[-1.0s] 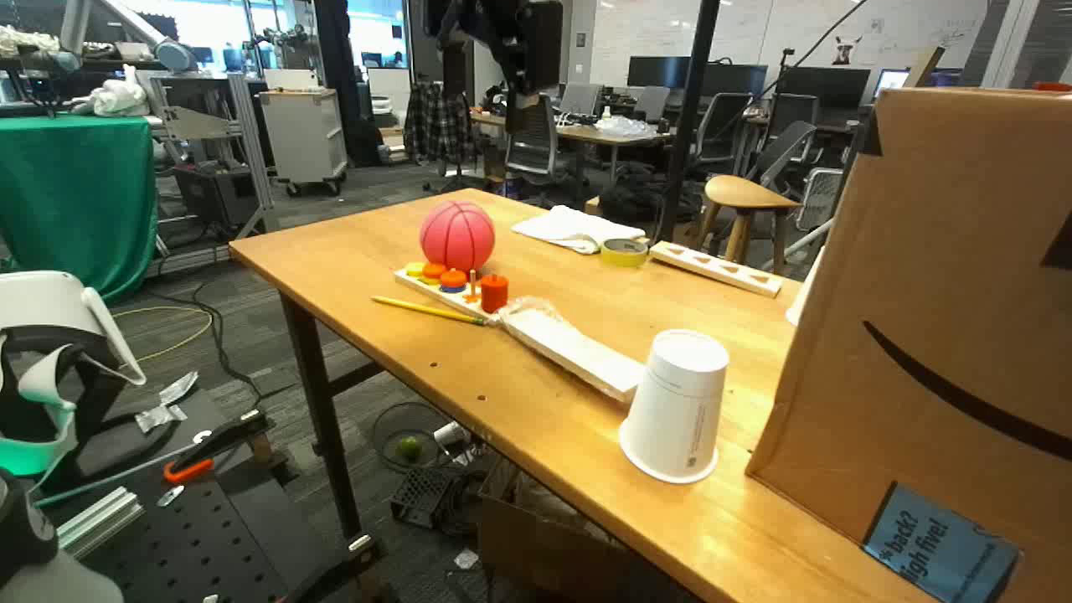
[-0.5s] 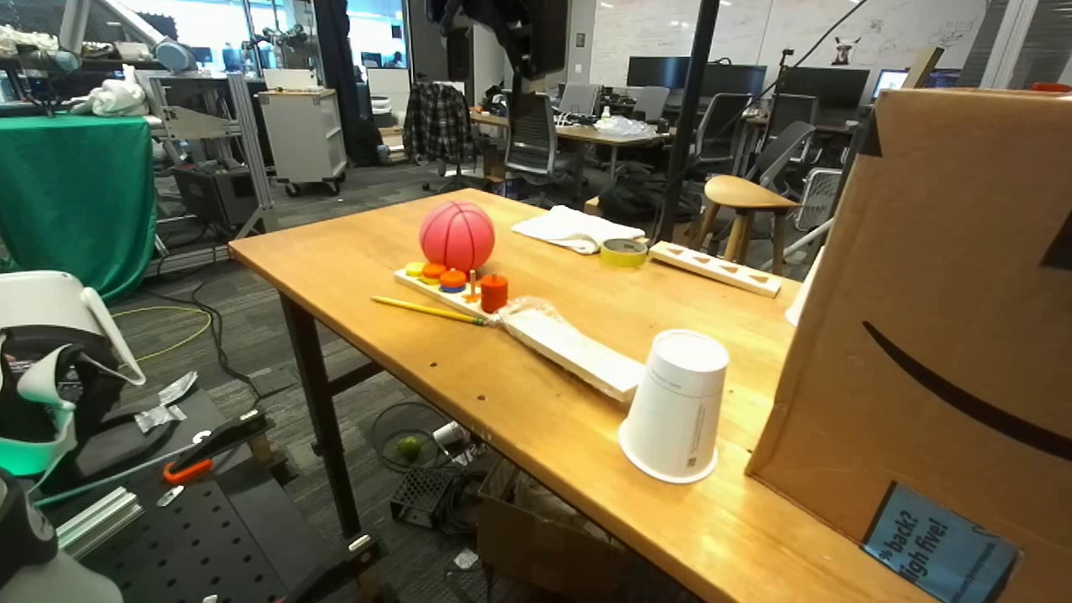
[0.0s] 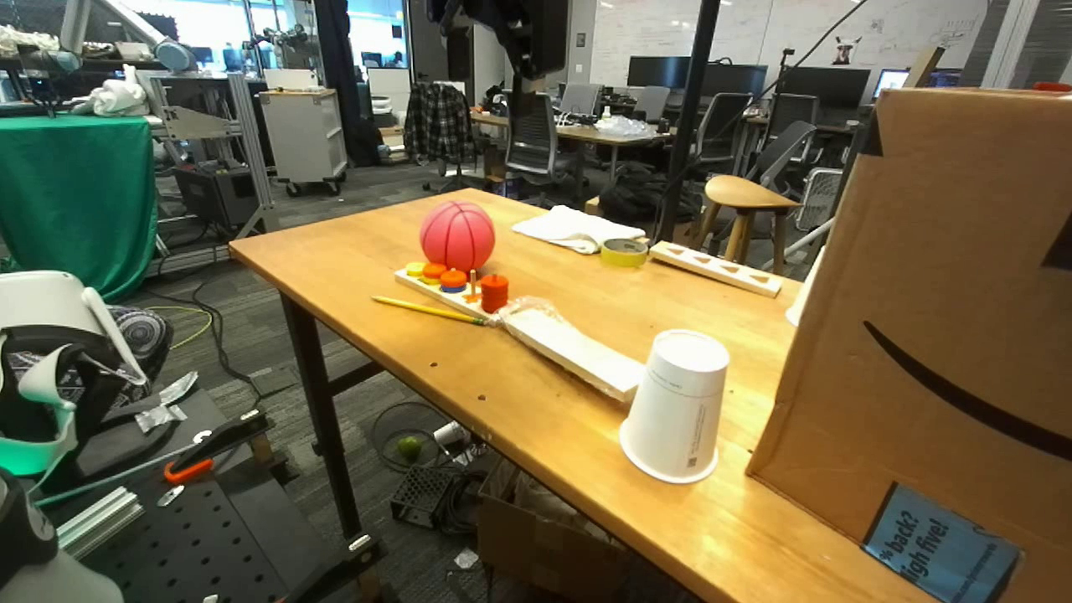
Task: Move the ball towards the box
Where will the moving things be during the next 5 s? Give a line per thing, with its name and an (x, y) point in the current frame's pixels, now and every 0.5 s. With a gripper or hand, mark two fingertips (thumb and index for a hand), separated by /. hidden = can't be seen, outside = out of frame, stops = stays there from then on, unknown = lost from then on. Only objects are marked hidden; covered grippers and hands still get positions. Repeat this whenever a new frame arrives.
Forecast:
human hand: outside outside outside outside outside outside (34, 233)/(68, 240) (60, 259)/(92, 268) (86, 284)/(116, 296) (91, 313)/(121, 327) (43, 352)/(79, 369)
gripper: (522, 117)/(462, 84) (522, 117)/(462, 84) (522, 117)/(462, 84) (517, 118)/(456, 87) (500, 108)/(427, 88) (474, 113)/(400, 109) (430, 94)/(363, 104) (396, 83)/(339, 99) (383, 103)/(336, 118) (406, 144)/(364, 156) (428, 193)/(386, 201)

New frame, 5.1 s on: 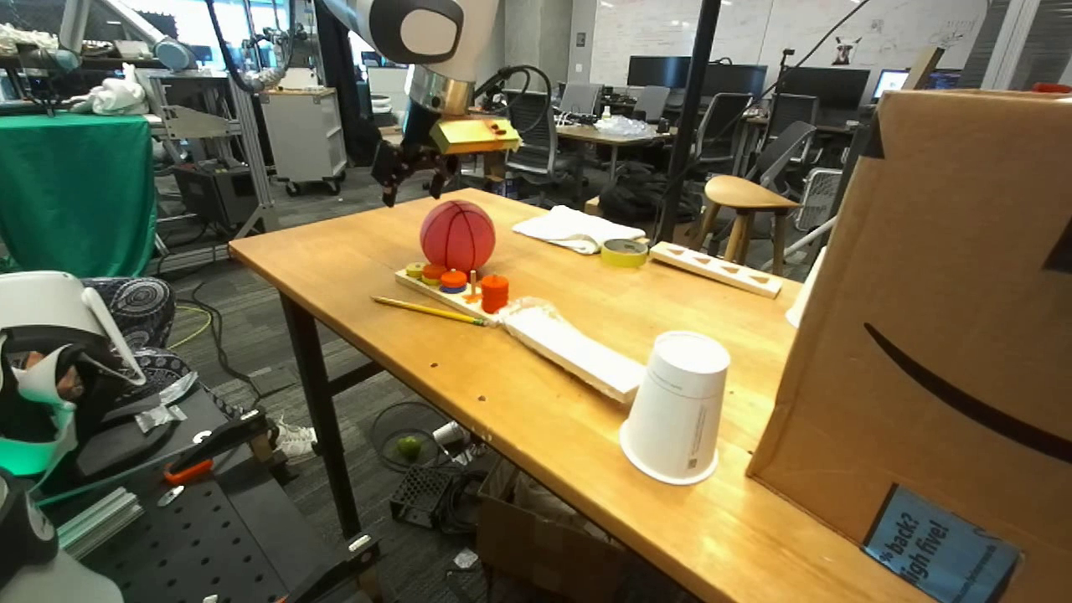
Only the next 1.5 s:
pink toy basketball: (457, 236) (491, 248) (565, 273) (671, 325)
gripper: (433, 199)/(390, 206) (498, 217)/(453, 224) (674, 188)/(616, 206) (640, 133)/(576, 154)

